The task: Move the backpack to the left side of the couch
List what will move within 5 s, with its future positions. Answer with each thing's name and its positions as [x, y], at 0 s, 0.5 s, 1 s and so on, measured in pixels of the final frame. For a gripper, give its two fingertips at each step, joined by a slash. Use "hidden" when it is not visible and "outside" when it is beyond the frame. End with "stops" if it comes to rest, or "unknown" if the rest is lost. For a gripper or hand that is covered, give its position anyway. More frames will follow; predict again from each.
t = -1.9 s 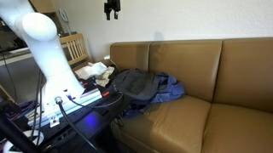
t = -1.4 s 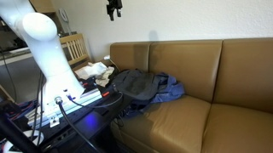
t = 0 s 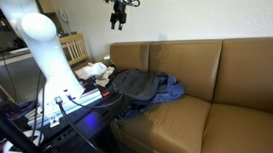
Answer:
gripper: [121, 29]/[114, 29] [121, 34]/[114, 33] [128, 51]/[123, 49] [127, 71]/[123, 69] [130, 68]/[125, 65] [123, 66]/[118, 63] [123, 64]/[119, 61] [122, 63]/[117, 60] [122, 66]/[118, 62] [125, 69]/[121, 65] [125, 69]/[122, 67]

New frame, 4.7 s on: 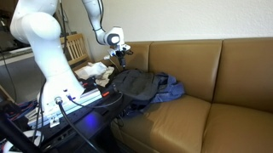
dark gray backpack: [136, 85] [136, 85] [136, 85] [135, 85] [135, 85] [135, 85] [134, 82] [130, 69] [127, 59] [123, 55] [120, 53]
gripper: [124, 69]/[121, 65] [123, 69]/[121, 68] [123, 70]/[121, 69] [121, 77]/[121, 77] [122, 77]/[121, 78] [123, 76]/[123, 76] [125, 69]/[125, 69] [129, 47]/[129, 47] [127, 38]/[127, 38] [119, 31]/[119, 31] [115, 36]/[114, 35]

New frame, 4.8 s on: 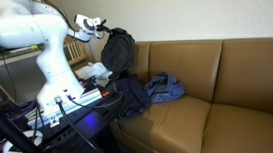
dark gray backpack: [119, 51] [122, 54] [122, 49] [127, 58] [127, 62] [126, 63] [126, 63] [127, 64] [130, 65] stops
gripper: [113, 31]/[112, 31] [120, 35]/[119, 35] [118, 25]/[118, 26] [124, 37]/[124, 38] [126, 49]/[126, 49] [121, 48]/[120, 48] [123, 49]/[121, 50] [125, 50]/[120, 52] [126, 52]/[122, 54] [120, 51]/[115, 51] [116, 43]/[111, 42]

